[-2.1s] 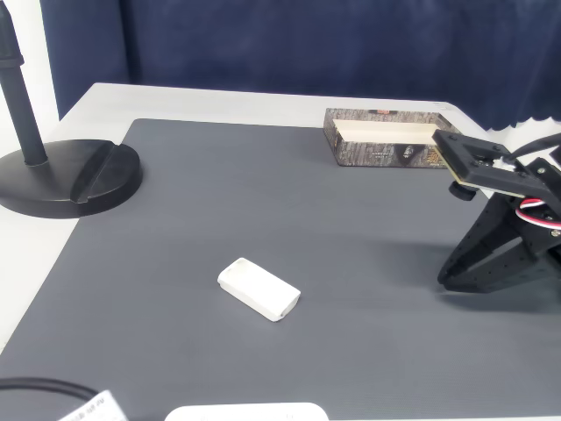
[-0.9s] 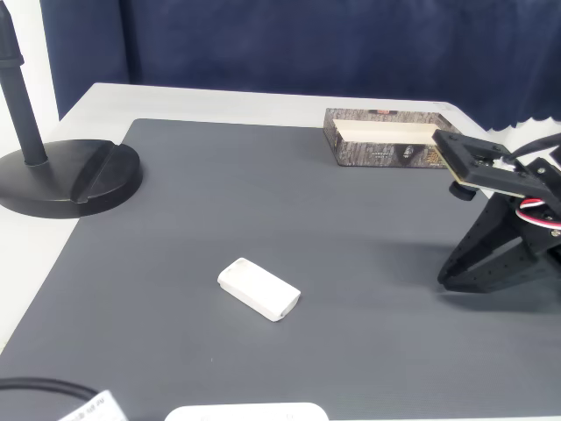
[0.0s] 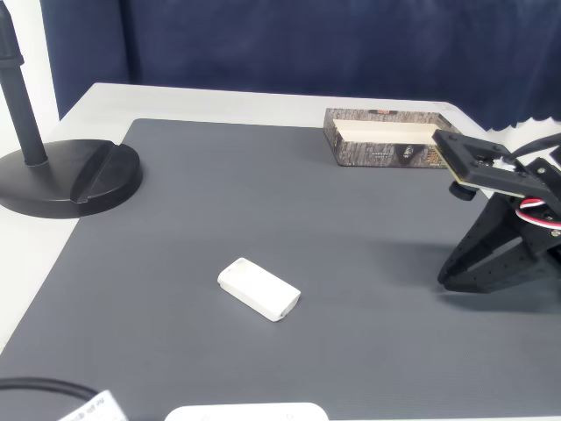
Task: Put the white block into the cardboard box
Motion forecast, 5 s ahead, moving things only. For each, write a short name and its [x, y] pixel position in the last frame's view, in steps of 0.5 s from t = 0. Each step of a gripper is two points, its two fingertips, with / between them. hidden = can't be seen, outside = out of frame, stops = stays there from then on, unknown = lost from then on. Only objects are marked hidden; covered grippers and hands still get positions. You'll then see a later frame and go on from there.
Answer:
black robot gripper: [446, 287]/[440, 280] [447, 289]/[440, 281] [448, 290]/[441, 282] [457, 296]/[450, 288] [454, 289]/[447, 282] [430, 268]/[423, 261] [388, 255]/[382, 249] [350, 246]/[345, 240] [324, 249]/[320, 243] [298, 253]/[295, 247] [278, 255]/[277, 249]

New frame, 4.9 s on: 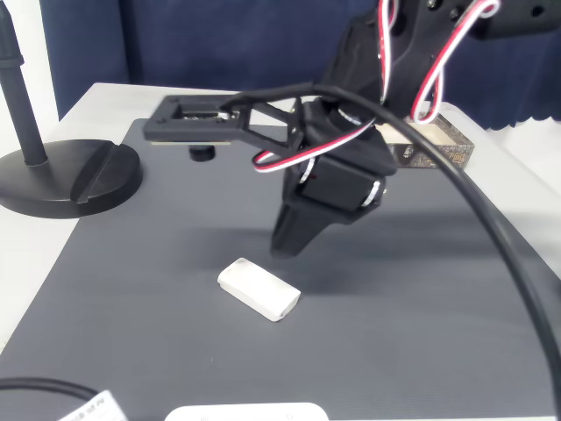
black robot gripper: [277, 255]/[275, 249] [284, 256]/[283, 249] [290, 256]/[291, 249] [281, 258]/[290, 251] [273, 261]/[289, 252] [262, 269]/[286, 254] [251, 279]/[282, 255] [239, 289]/[279, 256] [240, 299]/[278, 265] [239, 303]/[276, 270] [237, 306]/[273, 274]

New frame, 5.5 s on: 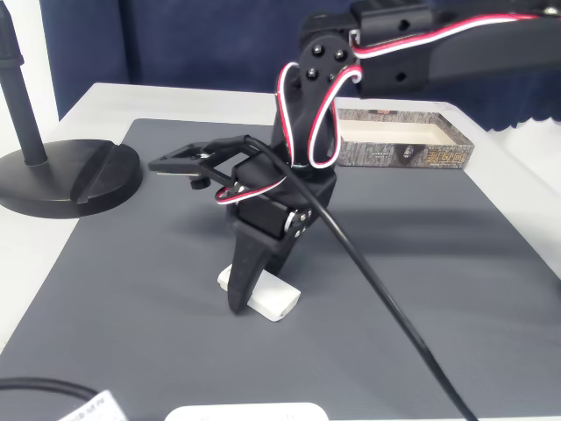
white block: [259, 289] [259, 289] [265, 284] [281, 271] [296, 258] [319, 230] [350, 182] [382, 133] [410, 110] [414, 104] [412, 101]
black robot gripper: [236, 310]/[270, 278] [238, 306]/[268, 277] [246, 297]/[273, 271] [262, 282]/[289, 257] [279, 267]/[304, 243] [301, 237]/[325, 216] [334, 186]/[356, 169] [367, 135]/[387, 123] [396, 113]/[415, 101] [401, 107]/[418, 96] [400, 104]/[416, 93]

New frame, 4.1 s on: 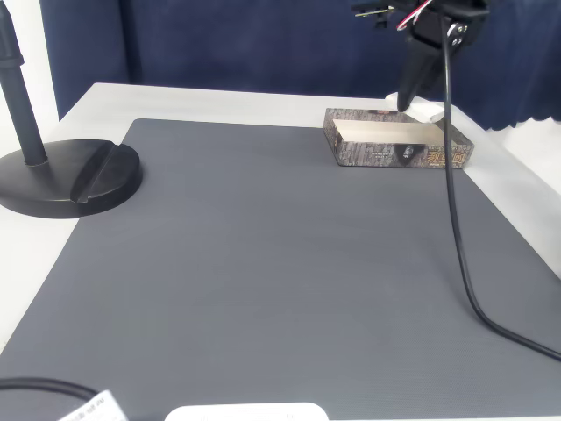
white block: [415, 107] [413, 104] [411, 100] [411, 99] [411, 101] [409, 106] [401, 116] [394, 126] [389, 133] [389, 136] [388, 139]
black robot gripper: [401, 110]/[420, 98] [400, 106]/[418, 95] [399, 103]/[415, 92] [402, 103]/[413, 91] [409, 108]/[409, 93] [410, 114]/[404, 99] [402, 124]/[396, 108] [393, 134]/[388, 118] [388, 141]/[383, 124] [388, 144]/[382, 126] [388, 146]/[381, 128]

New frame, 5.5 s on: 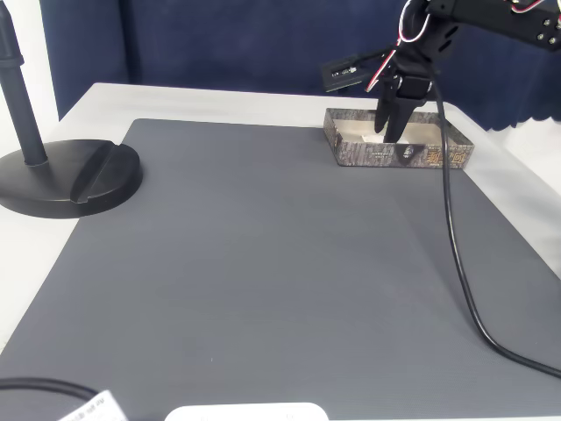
black robot gripper: [387, 148]/[378, 131] [386, 138]/[378, 117] [383, 122]/[377, 101] [375, 96]/[374, 83] [363, 90]/[364, 83] [356, 132]/[355, 126] [397, 222]/[392, 215] [438, 264]/[430, 257] [445, 283]/[438, 275] [444, 286]/[437, 278] [445, 288]/[438, 280]

